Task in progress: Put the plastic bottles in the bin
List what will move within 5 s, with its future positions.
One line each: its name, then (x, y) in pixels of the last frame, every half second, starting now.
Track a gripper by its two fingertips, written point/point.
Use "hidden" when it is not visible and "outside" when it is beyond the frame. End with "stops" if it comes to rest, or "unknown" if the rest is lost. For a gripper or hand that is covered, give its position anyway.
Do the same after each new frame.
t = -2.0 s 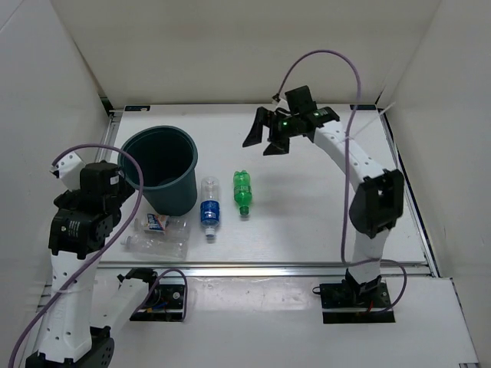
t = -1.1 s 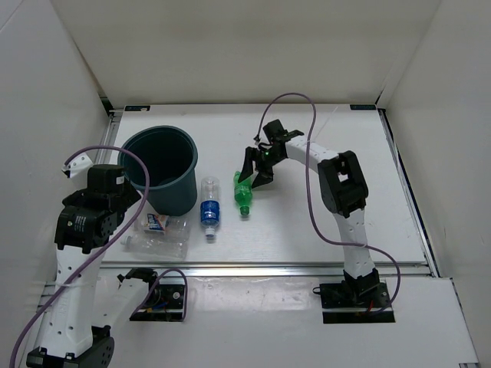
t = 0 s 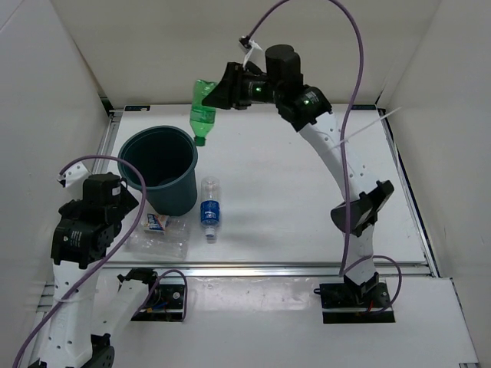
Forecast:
bottle with blue label: (210, 208) (210, 208) (210, 208) (210, 208) (210, 208) (213, 209) (186, 194) (160, 178) (155, 173) stops
robot's left gripper: (95, 219)/(123, 198) (98, 215)/(127, 197) (97, 221)/(125, 201) (101, 223)/(129, 203) (104, 221)/(132, 202) (106, 222)/(132, 201) (118, 224)/(140, 201) (136, 227)/(152, 201) (153, 248)/(151, 222) (153, 252)/(155, 224) (155, 241)/(157, 214)
robot's right gripper: (204, 102)/(213, 101) (170, 121)/(192, 117) (234, 157)/(251, 161) (218, 195)/(232, 203) (204, 194)/(216, 201) (227, 188)/(235, 192) (181, 86)/(192, 83) (174, 146)/(198, 132) (216, 125)/(244, 109) (234, 144)/(261, 130) (246, 146)/(273, 135)

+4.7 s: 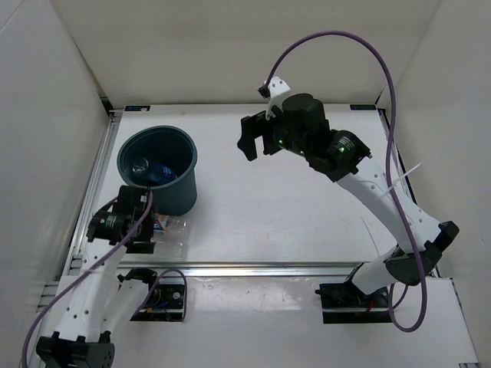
clear unlabeled bottle: (156, 246) (156, 246) (156, 246) (154, 251) (151, 249) (148, 233) (143, 217) (132, 189) (131, 157) (152, 152) (166, 159)
robot's left gripper: (153, 242)/(154, 214) (155, 245)/(156, 219) (157, 263)/(159, 239) (159, 266)/(160, 242) (155, 260)/(155, 241) (149, 240)/(148, 221) (146, 228)/(144, 209) (138, 208)/(136, 188) (119, 149)/(125, 131) (114, 157)/(130, 130) (148, 246)/(150, 219)
robot's right gripper: (239, 143)/(266, 130) (251, 148)/(278, 137) (256, 147)/(282, 138) (262, 147)/(289, 138) (261, 150)/(287, 141) (260, 152)/(286, 142) (260, 152)/(286, 143) (260, 152)/(286, 143) (260, 152)/(286, 143) (265, 158)/(292, 149) (265, 160)/(291, 152)

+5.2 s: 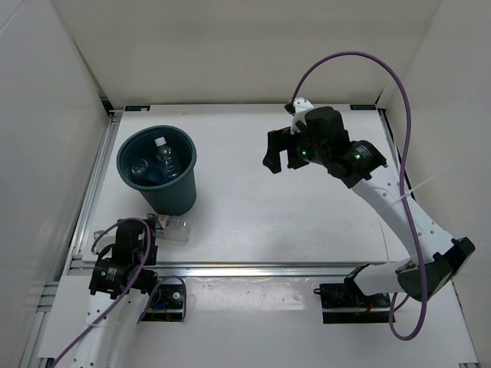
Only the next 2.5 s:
clear bottle with orange and blue label: (162, 226) (162, 226) (161, 228) (155, 227) (139, 192) (151, 144)
robot's left gripper: (155, 246)/(155, 220) (162, 240)/(163, 214) (166, 240)/(168, 215) (165, 239)/(166, 221) (142, 201)/(138, 179) (141, 142)/(153, 123)
robot's right gripper: (265, 161)/(290, 152) (267, 163)/(293, 154) (270, 164)/(295, 155) (278, 158)/(305, 152) stops

